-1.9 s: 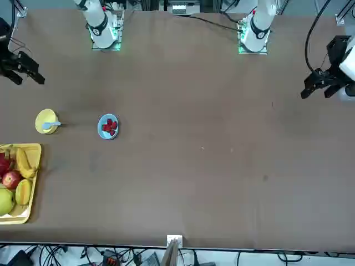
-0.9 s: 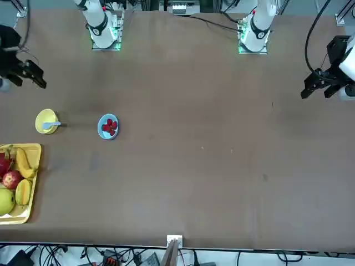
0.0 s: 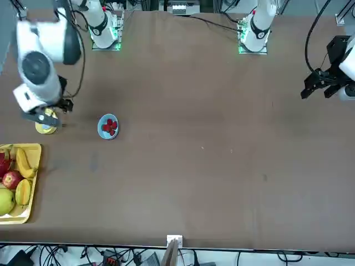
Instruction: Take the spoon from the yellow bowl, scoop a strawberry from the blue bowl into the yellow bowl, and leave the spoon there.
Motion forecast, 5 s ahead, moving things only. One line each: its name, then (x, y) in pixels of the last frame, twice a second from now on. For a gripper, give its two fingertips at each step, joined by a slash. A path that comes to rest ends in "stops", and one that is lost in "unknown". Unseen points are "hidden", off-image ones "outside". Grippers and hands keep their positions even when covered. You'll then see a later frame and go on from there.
left gripper: (68, 112)/(47, 111) (70, 119)/(51, 115) (63, 120)/(47, 111) (60, 122)/(47, 114) (57, 125)/(47, 118) (55, 127)/(47, 120) stops

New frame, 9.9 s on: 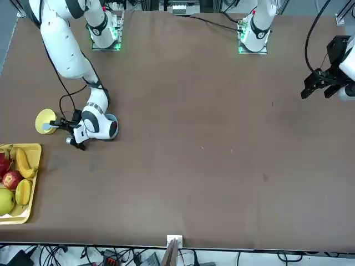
light blue spoon: (50, 126) (50, 127) (50, 128) (50, 128) (50, 126) hidden hidden hidden hidden (104, 120) (105, 120)
left gripper: (52, 127)/(49, 123) (52, 127)/(50, 124) (52, 129)/(50, 125) (51, 128)/(49, 125) (49, 126)/(47, 123) (66, 125)/(63, 122) (89, 125)/(86, 122) (109, 125)/(106, 122) (110, 122)/(107, 120) (106, 119)/(103, 118) (106, 118)/(103, 118)

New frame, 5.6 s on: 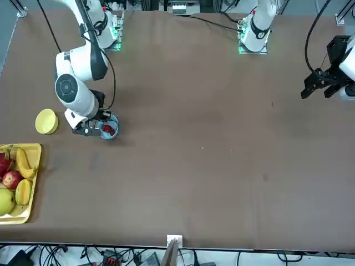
left gripper: (109, 120)/(105, 121) (109, 121)/(105, 122) (109, 121)/(106, 122) (110, 122)/(107, 122) (112, 122)/(108, 122) (113, 123)/(109, 123) (113, 123)/(110, 123) (114, 123)/(111, 123) (115, 123)/(112, 122) stops

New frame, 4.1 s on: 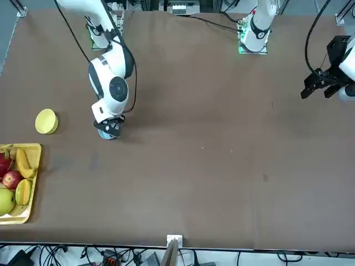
left gripper: (115, 122)/(112, 121) (116, 122)/(112, 120) (116, 121)/(112, 120) (116, 120)/(113, 118) (116, 118)/(113, 116) (116, 117)/(113, 115) (116, 117)/(113, 114) (117, 117)/(114, 115) (118, 117)/(114, 115) stops

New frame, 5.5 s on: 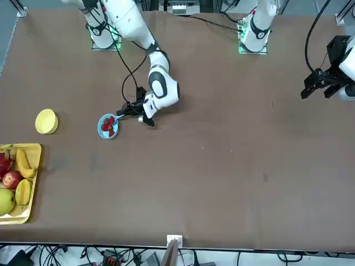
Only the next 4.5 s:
light blue spoon: (115, 119) (114, 118) (115, 118) (114, 118) (114, 118) (110, 119) (103, 119) (96, 119) (80, 119) (59, 122)
red strawberry: (112, 120) (110, 119) (110, 119) (109, 119) (108, 119) (104, 119) (97, 119) (90, 118) (75, 118) (53, 120)
left gripper: (119, 117)/(117, 114) (119, 115)/(116, 112) (120, 115)/(118, 112) (120, 115)/(118, 112) (120, 115)/(118, 112) (116, 115)/(114, 112) (110, 116)/(108, 112) (103, 116)/(101, 112) (87, 118)/(86, 115) (64, 122)/(63, 119)

